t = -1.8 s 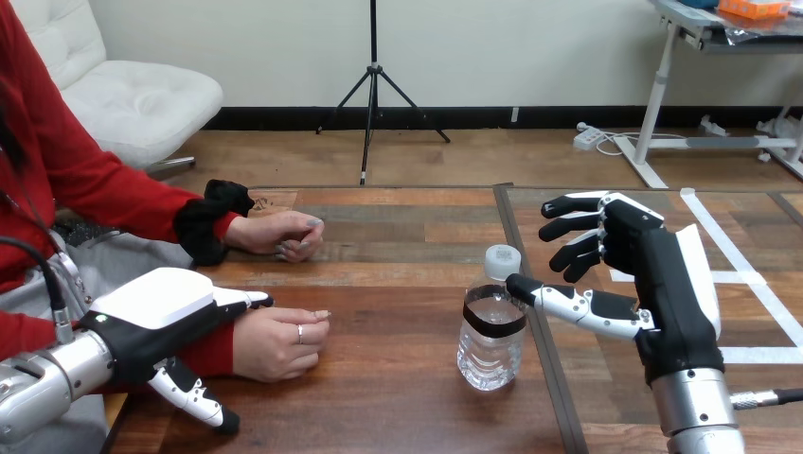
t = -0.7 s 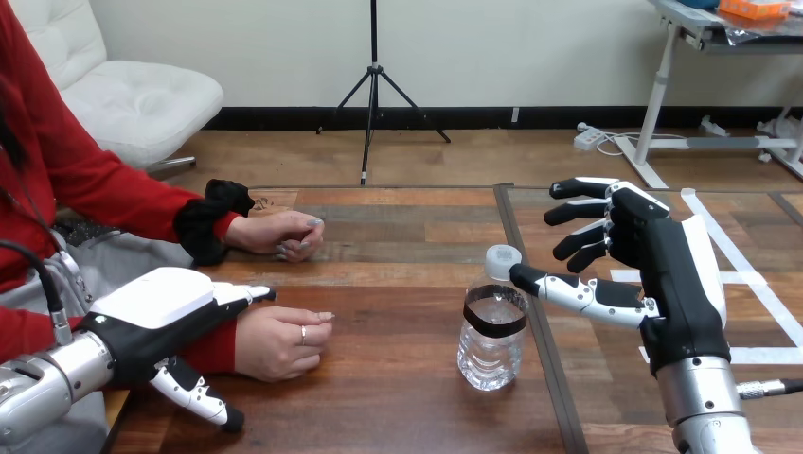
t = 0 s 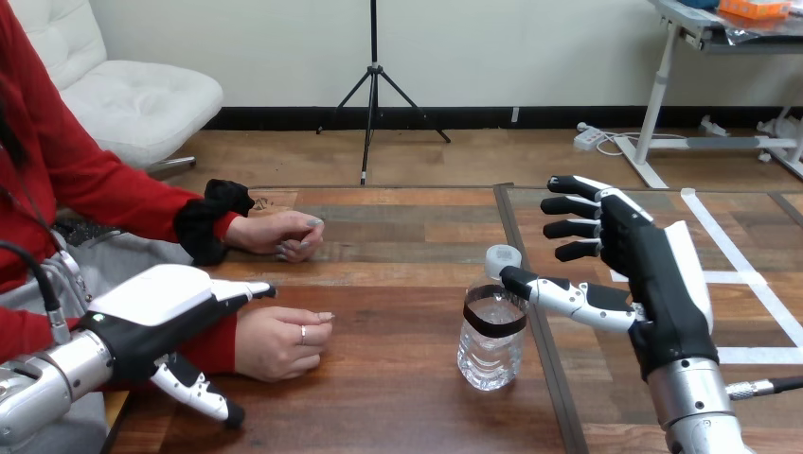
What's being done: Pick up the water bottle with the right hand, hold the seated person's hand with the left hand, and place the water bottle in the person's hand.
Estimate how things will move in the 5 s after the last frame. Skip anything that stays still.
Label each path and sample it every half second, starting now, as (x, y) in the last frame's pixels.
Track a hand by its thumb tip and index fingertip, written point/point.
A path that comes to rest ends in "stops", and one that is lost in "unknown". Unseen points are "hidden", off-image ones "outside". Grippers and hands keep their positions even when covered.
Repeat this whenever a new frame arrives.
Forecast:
left robot hand: (238, 418)/(276, 291) (222, 408)/(261, 287) (216, 407)/(248, 285) (215, 404)/(245, 278) (217, 404)/(243, 276) (220, 405)/(243, 277) (221, 405)/(244, 278) stops
right robot hand: (504, 276)/(551, 184) (498, 286)/(552, 184) (490, 296)/(548, 191) (483, 299)/(547, 192) (481, 321)/(552, 227) (475, 345)/(548, 267) (462, 341)/(538, 268) (456, 331)/(534, 263) stops

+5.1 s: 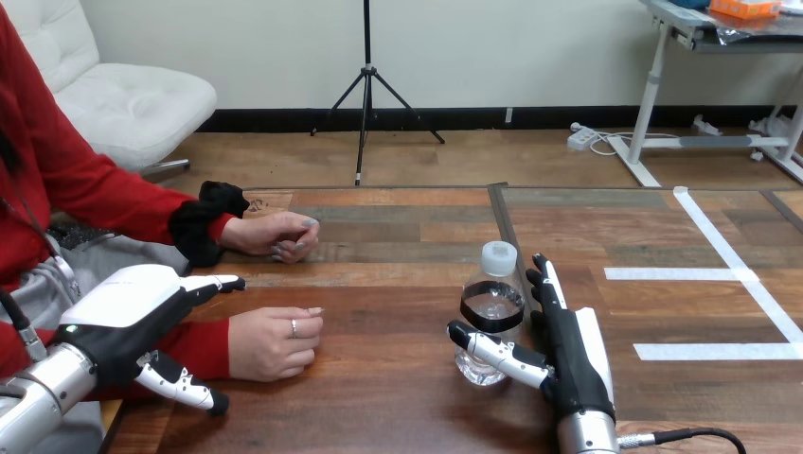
clear water bottle with black band: (491, 319) (492, 313) (491, 311) (486, 311) (477, 311) (476, 311) (477, 311) (478, 312) (482, 312) (489, 310) (496, 307)
right robot hand: (452, 330)/(537, 257) (449, 325)/(538, 254) (434, 326)/(527, 255) (426, 330)/(515, 258) (424, 334)/(505, 260) (431, 331)/(491, 277) (435, 326)/(482, 287) (436, 326)/(482, 289) (441, 324)/(486, 291) (447, 322)/(492, 288) (453, 320)/(498, 285)

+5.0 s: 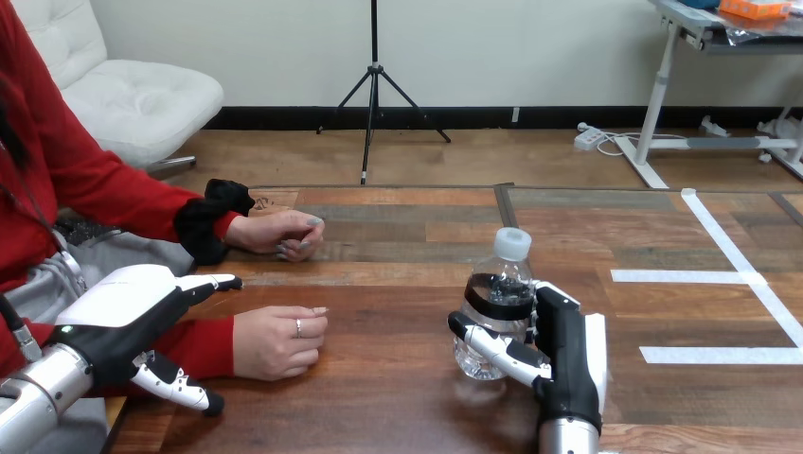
clear water bottle with black band: (496, 307) (496, 304) (498, 303) (505, 303) (513, 292) (521, 281) (531, 259) (542, 223) (544, 205) (541, 207) (534, 205)
left robot hand: (217, 406)/(241, 283) (214, 406)/(237, 285) (211, 405)/(232, 286) (203, 399)/(223, 288) (191, 393)/(210, 290) (179, 386)/(196, 292) (171, 381)/(187, 293) (175, 377)/(187, 290) (187, 367)/(193, 285) (203, 352)/(203, 280) (218, 350)/(215, 282)
right robot hand: (453, 320)/(498, 285) (452, 316)/(499, 280) (452, 314)/(501, 276) (455, 314)/(508, 275) (460, 305)/(517, 263) (465, 295)/(526, 252) (470, 277)/(538, 228) (474, 246)/(550, 192) (474, 230)/(553, 176) (472, 231)/(550, 177) (465, 228)/(541, 175)
human hand (silver ring) on the right: (326, 310)/(320, 335) (326, 310)/(321, 336) (326, 311)/(321, 336) (328, 312)/(322, 336) (333, 315)/(328, 336) (337, 319)/(333, 336) (340, 321)/(336, 335) (338, 320)/(336, 333) stops

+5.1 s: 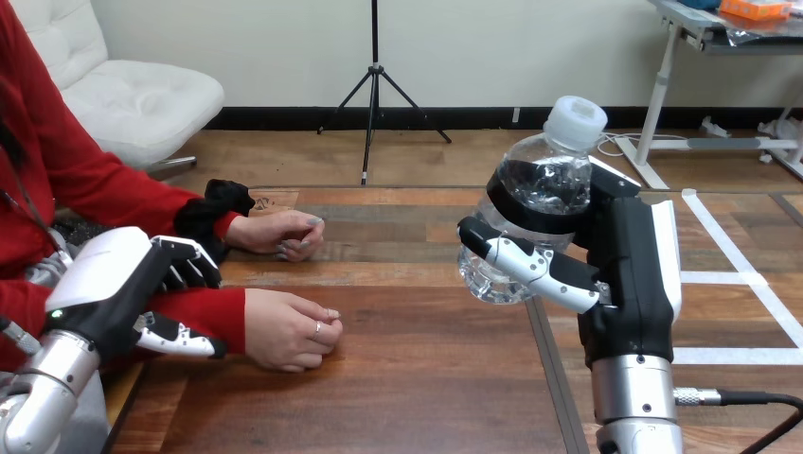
clear water bottle with black band: (532, 204) (522, 206) (512, 209) (513, 209) (515, 209) (518, 208) (520, 208) stops
left robot hand: (221, 350)/(217, 282) (231, 355)/(227, 287) (232, 355)/(227, 287) (225, 364)/(226, 291) (218, 373)/(224, 291) (214, 378)/(223, 288) (216, 378)/(226, 289) (219, 377)/(228, 290) (223, 372)/(228, 292) (232, 371)/(232, 295) (241, 370)/(236, 299)
right robot hand: (464, 227)/(540, 174) (455, 229)/(529, 177) (447, 233)/(519, 179) (448, 232)/(521, 179) (450, 230)/(523, 179) (451, 229)/(525, 179) (453, 229)/(527, 179) stops

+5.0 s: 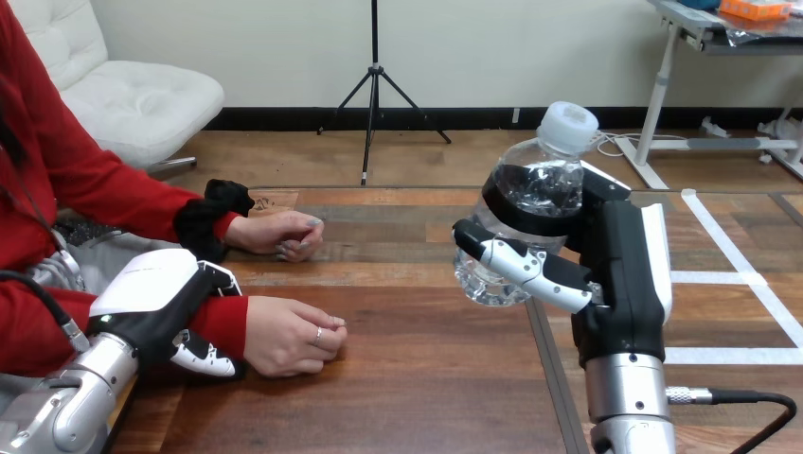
clear water bottle with black band: (526, 208) (532, 206) (516, 211) (487, 233) (458, 256) (439, 271) (425, 283) (412, 289) (389, 305) (369, 320) (357, 333)
left robot hand: (241, 370)/(236, 299) (245, 372)/(240, 300) (250, 375)/(243, 302) (255, 378)/(250, 302) (263, 369)/(257, 296) (275, 365)/(268, 292) (290, 355)/(281, 280) (310, 338)/(296, 259) (329, 323)/(305, 238) (334, 313)/(314, 228) (332, 310)/(325, 228)
right robot hand: (458, 229)/(533, 179) (464, 227)/(540, 177) (450, 232)/(522, 182) (428, 255)/(491, 206) (403, 280)/(459, 229) (385, 297)/(440, 242) (371, 311)/(423, 253) (358, 321)/(410, 259) (335, 339)/(386, 269) (316, 359)/(364, 282) (304, 375)/(352, 293)
human hand (silver ring) on the right: (343, 321)/(344, 332) (345, 325)/(345, 335) (350, 327)/(350, 336) (358, 327)/(358, 336) (365, 310)/(378, 337) (356, 288)/(368, 313) (353, 261)/(360, 279) (352, 233)/(361, 242) (362, 204)/(378, 214) (381, 191)/(396, 204) (401, 199)/(410, 213)

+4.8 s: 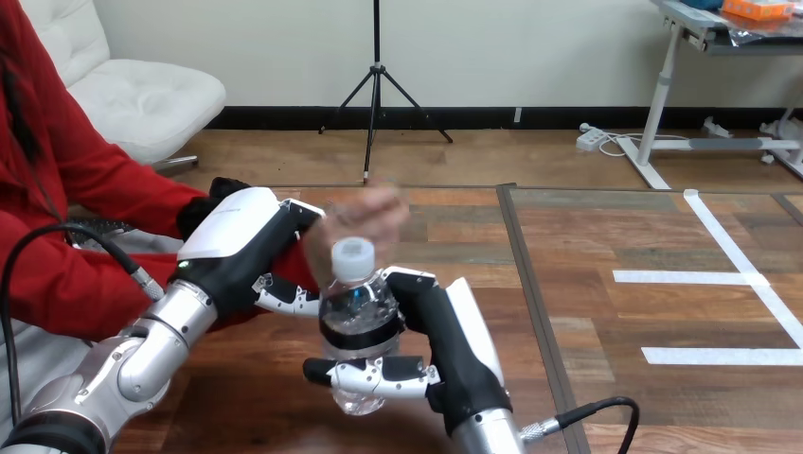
clear water bottle with black band: (360, 327) (353, 341) (353, 342) (350, 336) (350, 332) (353, 331) (364, 325) (374, 328) (383, 330) (391, 326) (397, 317)
left robot hand: (333, 309)/(321, 226) (331, 311)/(330, 232) (331, 311)/(330, 232) (330, 307)/(330, 229) (330, 306)/(330, 228) (331, 307)/(330, 229) (334, 310)/(327, 231) (326, 312)/(319, 233) (319, 313)/(311, 234) stops
right robot hand: (307, 369)/(355, 288) (300, 384)/(348, 301) (300, 385)/(348, 302) (299, 378)/(345, 296) (299, 374)/(345, 292) (302, 372)/(348, 291) (313, 364)/(359, 287) (325, 364)/(368, 291) (337, 364)/(377, 295) (345, 358)/(384, 293) (352, 348)/(390, 285)
human hand (silver ring) on the right: (393, 191)/(405, 204) (414, 212)/(418, 226) (415, 214)/(418, 229) (415, 211)/(418, 227) (415, 209)/(417, 226) (415, 209)/(416, 225) (411, 208)/(416, 222) (405, 212)/(417, 224) (398, 215)/(419, 225) (390, 210)/(410, 218) (380, 199)/(395, 206)

